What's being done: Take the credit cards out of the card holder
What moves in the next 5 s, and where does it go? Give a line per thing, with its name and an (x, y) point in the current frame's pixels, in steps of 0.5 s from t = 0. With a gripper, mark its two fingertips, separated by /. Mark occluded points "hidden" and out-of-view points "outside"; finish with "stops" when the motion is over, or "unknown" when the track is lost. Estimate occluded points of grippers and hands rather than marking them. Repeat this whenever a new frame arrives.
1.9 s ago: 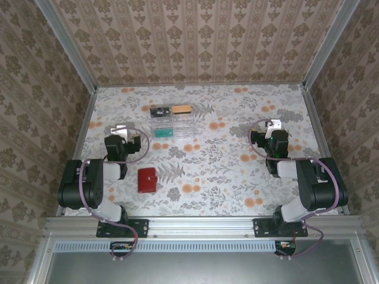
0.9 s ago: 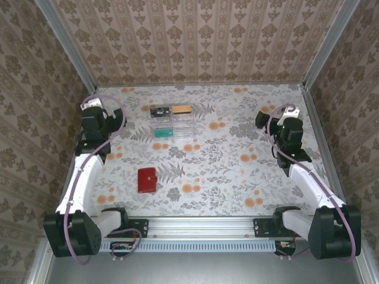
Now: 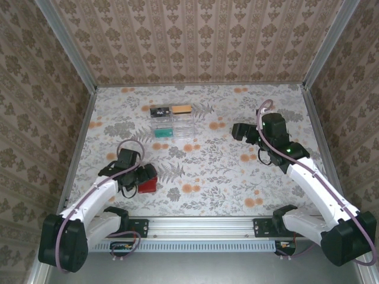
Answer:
red card holder: (147, 180) (162, 176) (176, 172) (185, 170) (185, 170) (185, 170) (184, 170) stops
robot's left gripper: (137, 182)/(152, 174) (156, 178)/(171, 171) (175, 168)/(191, 163) (156, 165)/(175, 157) (136, 173)/(153, 162) (135, 176)/(152, 165) (135, 177)/(152, 166) (136, 178)/(153, 166) (148, 171)/(157, 165) (169, 164)/(169, 164) (179, 169)/(179, 169)
robot's right gripper: (236, 127)/(257, 130) (235, 131)/(256, 133) (234, 136)/(255, 137) (204, 150)/(225, 146) (187, 162)/(195, 160) (184, 167)/(191, 165) (183, 169)/(192, 165) (183, 170)/(189, 168) (187, 168)/(188, 168) stops

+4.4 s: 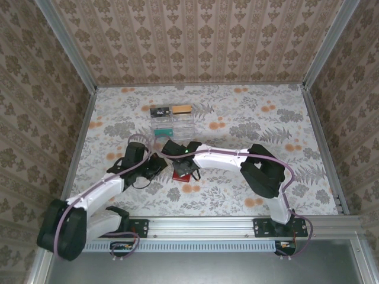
red card holder: (182, 170) (182, 169) (180, 167) (177, 166) (178, 167) (188, 166) stops
robot's left gripper: (167, 165)/(167, 165) (177, 170)/(177, 170) (175, 168)/(180, 164) (151, 162)/(162, 152) (150, 164)/(162, 153) (156, 166)/(169, 158) (162, 166)/(174, 160) (166, 164)/(175, 159) (173, 166)/(179, 163) (176, 167)/(182, 163) (183, 166)/(189, 163)
robot's right gripper: (186, 167)/(187, 167) (185, 167)/(186, 166) (189, 159)/(189, 159) (183, 153)/(183, 153) (189, 150)/(189, 150) (210, 158)/(216, 157) (201, 155)/(210, 152) (201, 160)/(204, 159) (203, 165)/(204, 164) stops

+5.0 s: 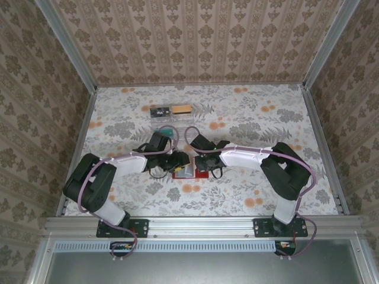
robot's left gripper: (183, 166)/(189, 163) (188, 164)/(193, 161) (178, 165)/(186, 161) (177, 167)/(185, 164) (180, 167)/(189, 162) (185, 166)/(194, 162) (193, 162)/(202, 158) (197, 164)/(204, 161) (185, 163)/(185, 163) (183, 167)/(183, 167) (183, 167)/(183, 167)
robot's right gripper: (203, 165)/(205, 165) (203, 163)/(207, 163) (206, 165)/(209, 165) (206, 167)/(210, 167) (206, 167)/(209, 167) (206, 167)/(210, 166) (211, 161)/(217, 161) (213, 160)/(219, 160) (199, 158)/(203, 158) (195, 164)/(198, 164) (194, 165)/(197, 165)

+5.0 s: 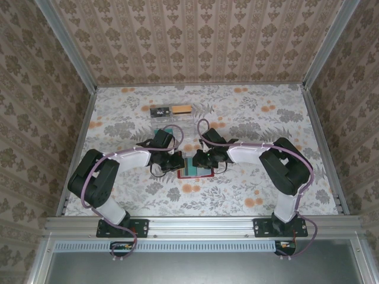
robot's left gripper: (183, 167)/(183, 167) (183, 167)/(183, 167) (183, 167)/(183, 167) (178, 169)/(179, 169) (178, 171)/(179, 171) (179, 171)/(179, 171) (178, 171)/(178, 171) (176, 172)/(176, 172) (178, 168)/(178, 168) stops

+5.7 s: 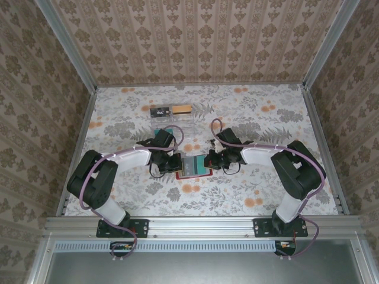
teal credit card with black stripe: (200, 165) (207, 161) (208, 151) (204, 131) (193, 129) (190, 129) (182, 129) (173, 129) (166, 132) stops
robot's left gripper: (180, 169)/(180, 169) (180, 169)/(180, 169) (168, 156)/(176, 153) (167, 136)/(173, 131) (181, 131)/(184, 128) (184, 127)/(184, 126) (183, 128)/(183, 128) (166, 127)/(166, 127) (163, 131)/(163, 131) (165, 134)/(165, 134) (165, 133)/(165, 133)
robot's right gripper: (204, 166)/(205, 166) (211, 162)/(211, 162) (212, 152)/(212, 152) (208, 134)/(208, 134) (199, 129)/(199, 129) (195, 132)/(195, 132) (192, 132)/(199, 136) (203, 130)/(216, 132) (213, 128)/(228, 129) (216, 128)/(231, 130) (216, 128)/(231, 130)

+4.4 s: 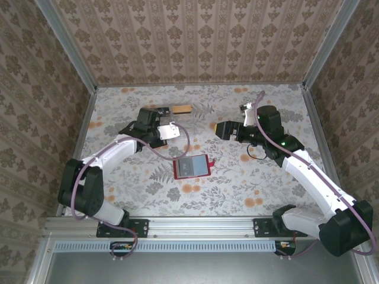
robot's left gripper: (165, 134)/(165, 134) (165, 133)/(165, 133) (166, 132)/(166, 133) (166, 128)/(166, 132) (165, 126)/(167, 136) (163, 124)/(165, 133) (161, 120)/(164, 129) (159, 115)/(164, 128) (140, 109)/(156, 118) (142, 138)/(151, 136) (170, 159)/(174, 157)
robot's right gripper: (215, 128)/(230, 130) (216, 128)/(231, 130) (215, 129)/(230, 131) (215, 128)/(230, 131) (215, 128)/(230, 131) (215, 129)/(230, 132) (215, 129)/(230, 132) (215, 130)/(229, 134) (202, 141)/(216, 142) (198, 153)/(205, 153) (204, 161)/(208, 161)

